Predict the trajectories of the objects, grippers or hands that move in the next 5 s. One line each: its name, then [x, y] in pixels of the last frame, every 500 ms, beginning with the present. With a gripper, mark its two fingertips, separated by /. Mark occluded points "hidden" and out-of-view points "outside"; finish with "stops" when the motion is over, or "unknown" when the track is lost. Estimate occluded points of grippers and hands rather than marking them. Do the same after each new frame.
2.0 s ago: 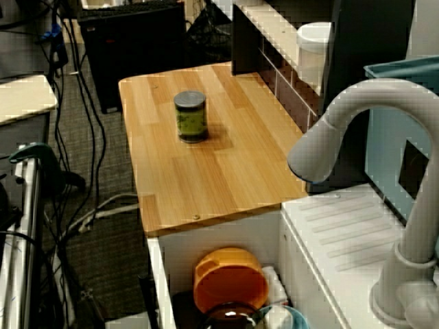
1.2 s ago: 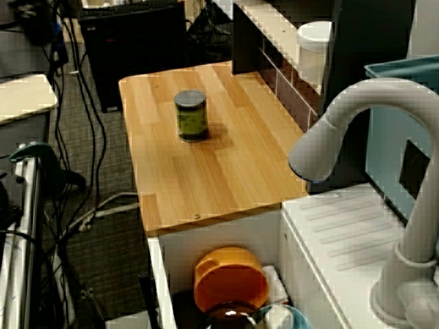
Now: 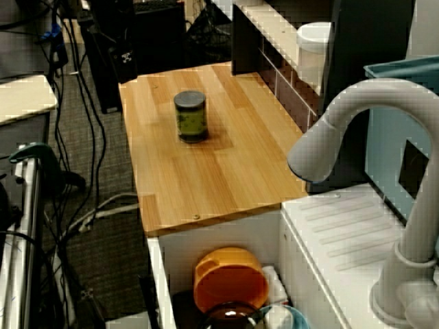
green-labelled tin can: [191, 117] [191, 117] [191, 117] [191, 117] [191, 117] [191, 117] [191, 117] [194, 115] [211, 109] [225, 102] [228, 100]
black robot gripper: [128, 81]/[123, 65] [130, 93]/[123, 77] [132, 105]/[123, 90] [131, 104]/[122, 89] [130, 105]/[121, 90] [141, 114]/[128, 104] [165, 134]/[147, 125] [174, 133]/[166, 128] [194, 127]/[189, 124] [210, 118]/[203, 114] [205, 114]/[189, 106]

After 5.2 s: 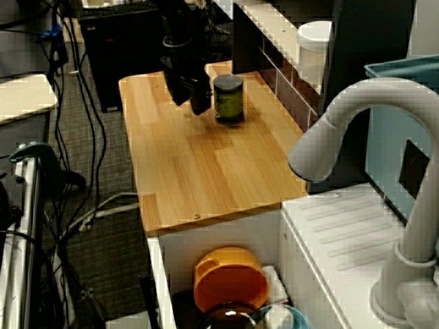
green-labelled tin can: [228, 99] [228, 99] [228, 99] [228, 99] [228, 99] [228, 99] [228, 99] [224, 106] [223, 111] [222, 115] [222, 116]
black robot gripper: [201, 112]/[180, 104] [190, 80]/[169, 72] [202, 64]/[178, 64] [221, 67]/[193, 69] [234, 73]/[203, 76] [237, 79]/[205, 86] [237, 86]/[204, 95] [227, 90]/[194, 98] [217, 95]/[185, 100] [206, 99]/[175, 102] [219, 89]/[188, 91]

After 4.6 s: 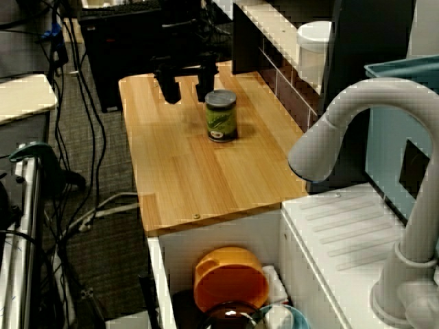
green-labelled tin can: [222, 116] [222, 116] [222, 116] [208, 121] [195, 127] [182, 132] [179, 133] stops
black robot gripper: [204, 100]/[173, 102] [222, 86]/[192, 88] [244, 90]/[213, 93] [230, 101]/[199, 102] [217, 111]/[185, 111] [204, 122]/[172, 120] [195, 115]/[165, 112] [186, 105]/[160, 100] [178, 94]/[155, 89] [158, 91]/[145, 82] [134, 101]/[138, 86]

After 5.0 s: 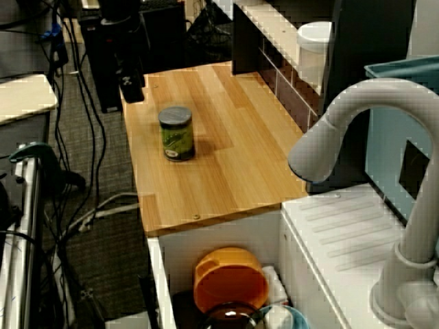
green-labelled tin can: [177, 134] [178, 133] [181, 132] [185, 130] [189, 128] [197, 124] stops
black robot gripper: [134, 101]/[138, 86] [117, 130]/[123, 109] [135, 137]/[133, 119] [152, 144]/[143, 128] [170, 151]/[154, 137] [185, 142]/[166, 131] [163, 138]/[147, 126] [136, 151]/[137, 131] [141, 158]/[146, 138] [149, 169]/[158, 149] [163, 189]/[184, 163]

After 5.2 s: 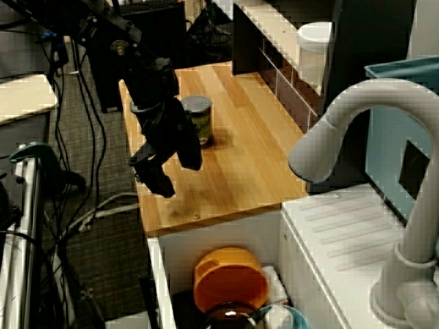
green-labelled tin can: [197, 122] [196, 122] [193, 122] [190, 122] [183, 115] [179, 104] [167, 95] [164, 93] [161, 92] stops
black robot gripper: [168, 195]/[194, 168] [193, 168]/[218, 143] [193, 155]/[217, 131] [193, 142]/[217, 119] [189, 134]/[211, 110] [187, 123]/[206, 97] [175, 115]/[194, 91] [171, 104]/[188, 83] [167, 93]/[183, 74] [156, 85]/[171, 67] [141, 77]/[156, 61]

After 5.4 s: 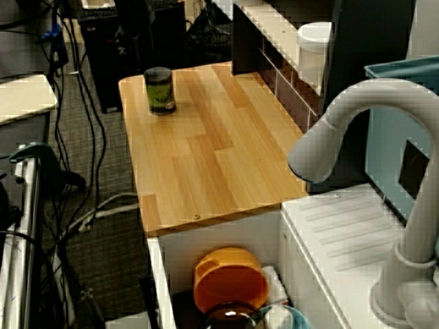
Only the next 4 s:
green-labelled tin can: [160, 91] [165, 91] [171, 90] [177, 90] [182, 93] [182, 97] stops
black robot gripper: [128, 71]/[144, 56] [137, 78]/[152, 63] [145, 85]/[159, 69] [154, 90]/[167, 73] [158, 90]/[174, 73] [153, 94]/[168, 78] [150, 88]/[165, 77] [142, 80]/[154, 70] [140, 79]/[155, 68]

